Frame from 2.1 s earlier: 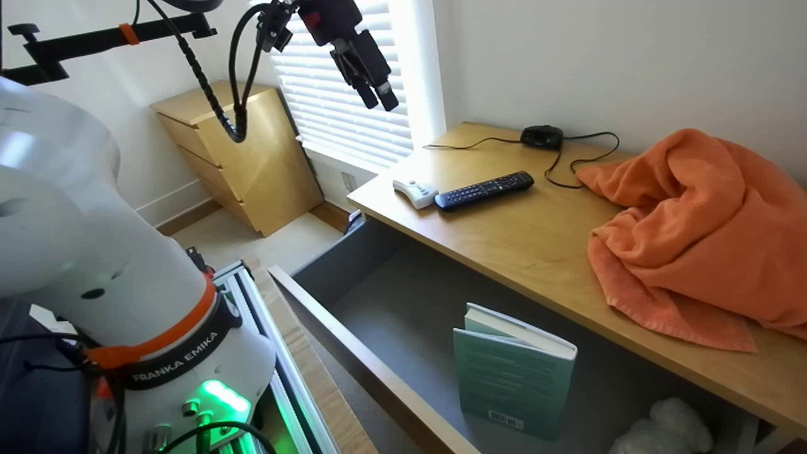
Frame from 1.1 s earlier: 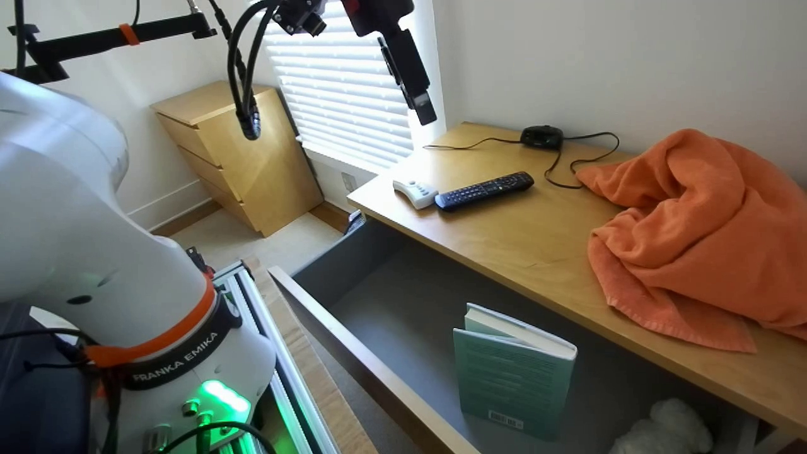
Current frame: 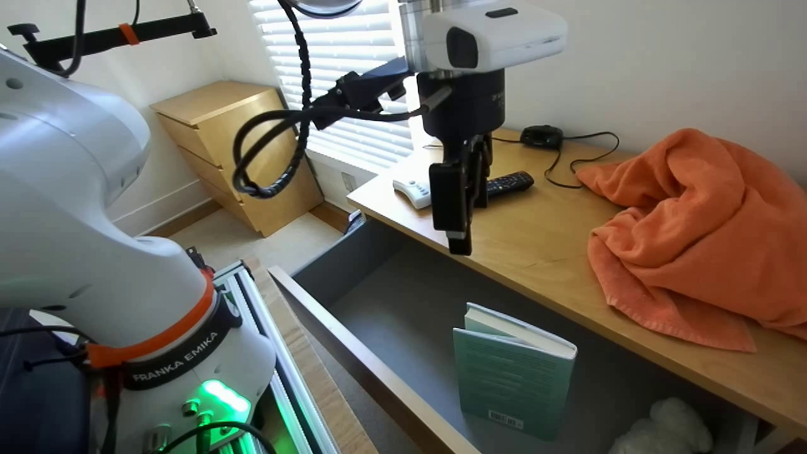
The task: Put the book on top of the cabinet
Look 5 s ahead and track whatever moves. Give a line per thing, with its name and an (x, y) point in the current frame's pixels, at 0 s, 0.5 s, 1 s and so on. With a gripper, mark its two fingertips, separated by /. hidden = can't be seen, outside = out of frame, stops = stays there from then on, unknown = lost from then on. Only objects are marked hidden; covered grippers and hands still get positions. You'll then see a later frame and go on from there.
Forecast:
teal hardcover book: (513, 373) (513, 373) (513, 373) (513, 373) (513, 373) (513, 373) (513, 373) (514, 373) (515, 368) (517, 355) (519, 343)
gripper: (464, 253)/(479, 210) (456, 282)/(474, 236) (469, 337)/(488, 283) (467, 355)/(485, 302) (483, 349)/(495, 297) (494, 359)/(503, 308) (504, 363)/(512, 312) (505, 365)/(512, 320) (509, 360)/(512, 343) (511, 356)/(514, 342) (515, 333)/(518, 319)

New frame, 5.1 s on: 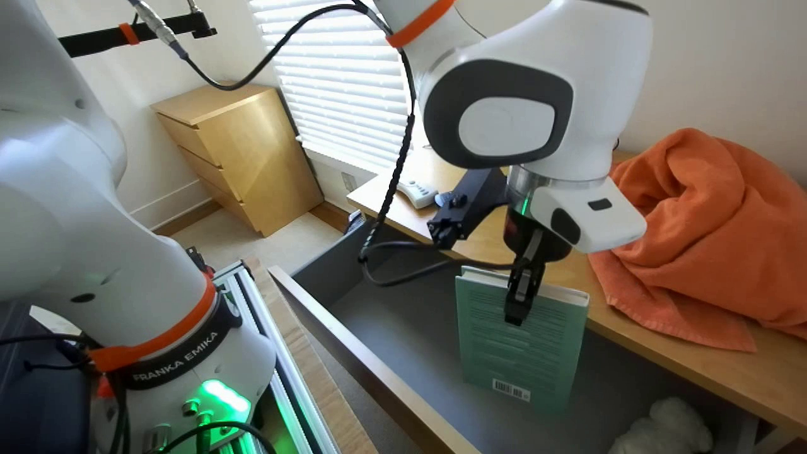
teal hardcover book: (520, 339) (516, 284) (511, 225) (521, 201) (523, 199) (529, 200) (535, 205) (533, 224) (528, 248) (527, 255) (527, 255)
gripper: (513, 322)/(516, 309) (507, 258)/(511, 246) (500, 189)/(505, 178) (514, 183)/(518, 170) (514, 191)/(518, 176) (521, 198)/(526, 182) (528, 206)/(533, 189) (516, 243)/(526, 214) (497, 283)/(517, 232) (512, 272)/(529, 222) (518, 229)/(535, 187)

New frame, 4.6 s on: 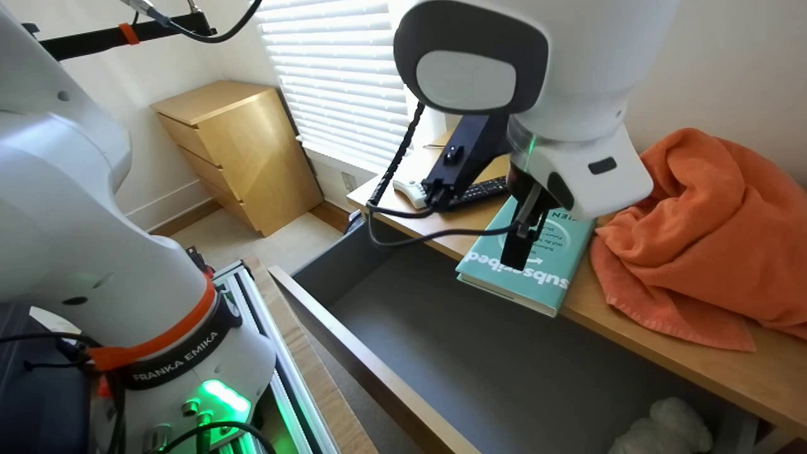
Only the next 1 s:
gripper: (514, 264)/(531, 215) (515, 220)/(532, 179) (504, 188)/(523, 152)

